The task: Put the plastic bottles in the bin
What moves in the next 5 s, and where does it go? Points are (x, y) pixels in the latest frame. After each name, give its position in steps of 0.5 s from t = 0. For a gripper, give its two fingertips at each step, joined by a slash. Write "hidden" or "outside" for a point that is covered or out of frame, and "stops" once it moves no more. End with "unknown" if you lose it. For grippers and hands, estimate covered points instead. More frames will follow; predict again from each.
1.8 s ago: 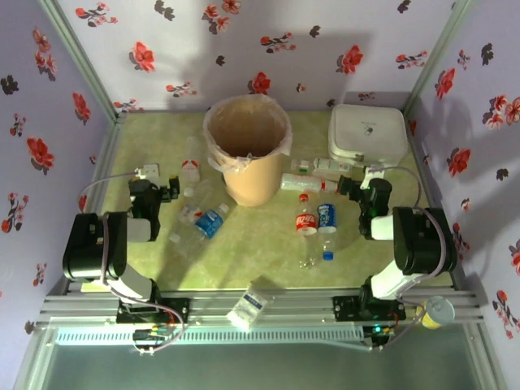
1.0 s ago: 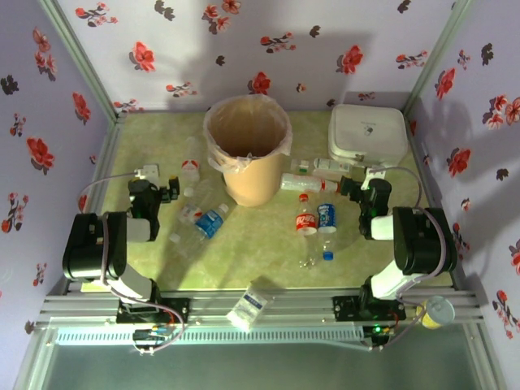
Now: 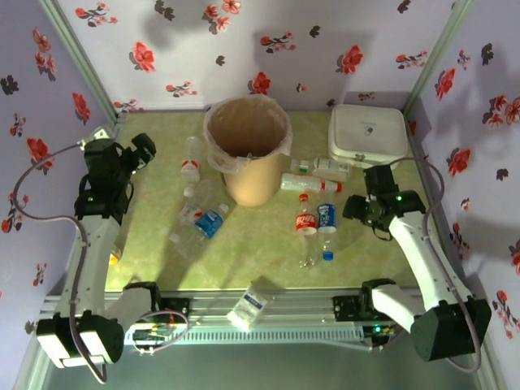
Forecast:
clear bottle with blue label and blue cap: (327, 224) (329, 223) (331, 222) (340, 198) (335, 163) (304, 114) (261, 100) (249, 101) (249, 108) (251, 119) (252, 131)
robot's left gripper: (116, 158)/(143, 140) (142, 152)/(159, 132) (147, 152)/(162, 132) (150, 147)/(167, 129) (168, 132)/(189, 119) (199, 84)/(221, 79) (235, 78)/(254, 72) (241, 69)/(254, 63) (240, 65)/(250, 61) (235, 55)/(249, 56) (253, 100)/(266, 105)
robot's right gripper: (351, 212)/(374, 220) (329, 231)/(349, 238) (323, 234)/(343, 241) (335, 228)/(352, 233) (337, 185)/(353, 188) (298, 138)/(313, 137) (257, 129)/(271, 125) (248, 131)/(262, 127) (244, 131)/(269, 123) (323, 121)/(350, 129) (318, 152)/(344, 161)

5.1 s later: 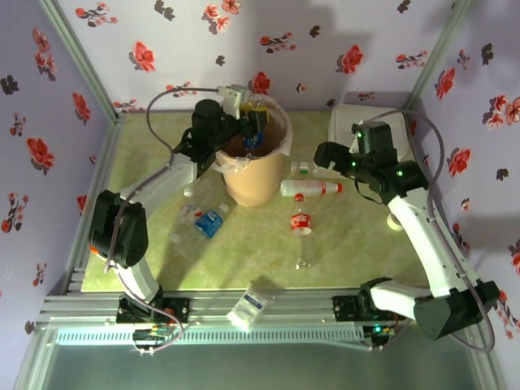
clear bottle with blue label and blue cap: (253, 133) (261, 142) (252, 144) (245, 146) stops
Coca-Cola bottle: (301, 232) (301, 232) (301, 232) (301, 233) (301, 235) (304, 216) (310, 166) (302, 120) (279, 108) (268, 132) (264, 143)
robot's left gripper: (253, 105)/(267, 110) (254, 103)/(274, 112) (251, 99)/(274, 109) (215, 68)/(245, 78) (186, 127)/(212, 124) (188, 133)/(214, 127) (194, 135)/(219, 129) stops
robot's right gripper: (321, 154)/(347, 164) (324, 173)/(350, 182) (301, 205)/(324, 208) (291, 205)/(311, 208) (294, 208)/(306, 209) (307, 196)/(315, 198) (334, 133)/(343, 135) (316, 63)/(323, 64) (279, 62)/(286, 61) (262, 106)/(268, 103) (259, 121)/(265, 117)

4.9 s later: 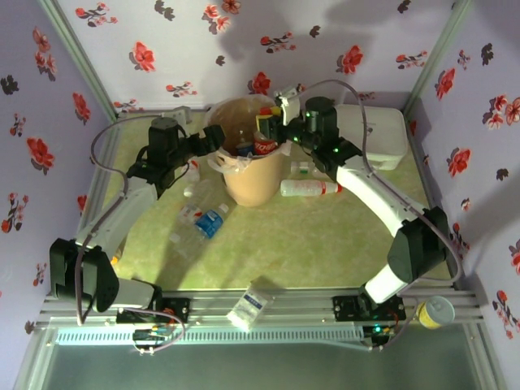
white bottle with red cap: (310, 188) (310, 188) (310, 188) (310, 188) (310, 188) (310, 188) (310, 188) (310, 186) (314, 179) (321, 155) (303, 149)
robot's right gripper: (259, 118)/(265, 114) (257, 127)/(267, 119) (268, 109)/(286, 102) (341, 118)/(355, 130) (345, 162)/(350, 177) (337, 175)/(340, 189) (332, 180)/(333, 194) (332, 184)/(332, 193) (339, 166)/(340, 173) (352, 125)/(356, 130) (336, 78)/(343, 80)

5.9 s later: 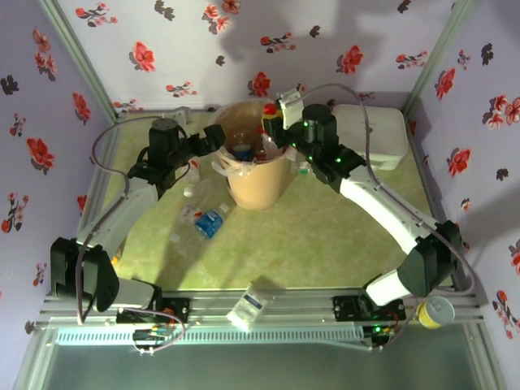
white bottle with red cap: (271, 136) (268, 146) (264, 153) (264, 153) (264, 153) (264, 153) (264, 153) (264, 153) (264, 153) (269, 159) (272, 162)
robot's right gripper: (267, 116)/(274, 113) (265, 130)/(272, 126) (260, 131)/(276, 123) (284, 110)/(309, 106) (333, 122)/(358, 127) (317, 157)/(340, 148) (311, 170)/(322, 149) (304, 176)/(312, 156) (298, 176)/(306, 158) (300, 176)/(305, 165) (306, 155)/(312, 147)

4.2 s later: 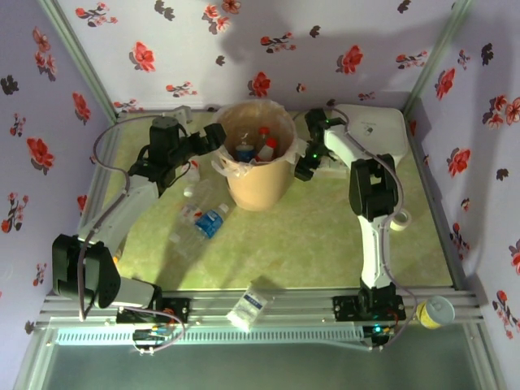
clear bottle with green neck band: (323, 168) (326, 172) (326, 174) (326, 174) (328, 175) (332, 169) (339, 151) (324, 138) (304, 115) (283, 108) (268, 122)
robot's right gripper: (299, 177)/(305, 160) (301, 174)/(305, 164) (309, 152)/(318, 141) (306, 165)/(319, 151) (299, 173)/(309, 161) (307, 165)/(313, 158) (321, 127)/(332, 123) (309, 103)/(321, 98) (295, 73)/(310, 65) (266, 77)/(278, 70) (255, 99)/(265, 93)

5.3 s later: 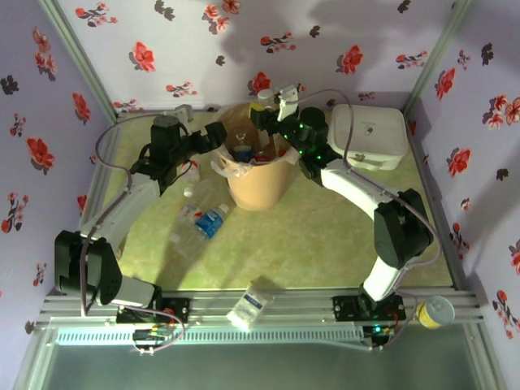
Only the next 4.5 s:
clear bottle with green neck band: (267, 127) (259, 136) (259, 136) (259, 136) (259, 136) (259, 127) (250, 112) (241, 111) (247, 115) (256, 118)
robot's right gripper: (253, 104)/(269, 96) (255, 102)/(277, 90) (269, 91)/(286, 82) (240, 117)/(256, 103) (238, 125)/(250, 113) (242, 112)/(248, 107) (260, 85)/(267, 82) (247, 89)/(252, 87) (238, 107)/(253, 98) (255, 90)/(266, 84)

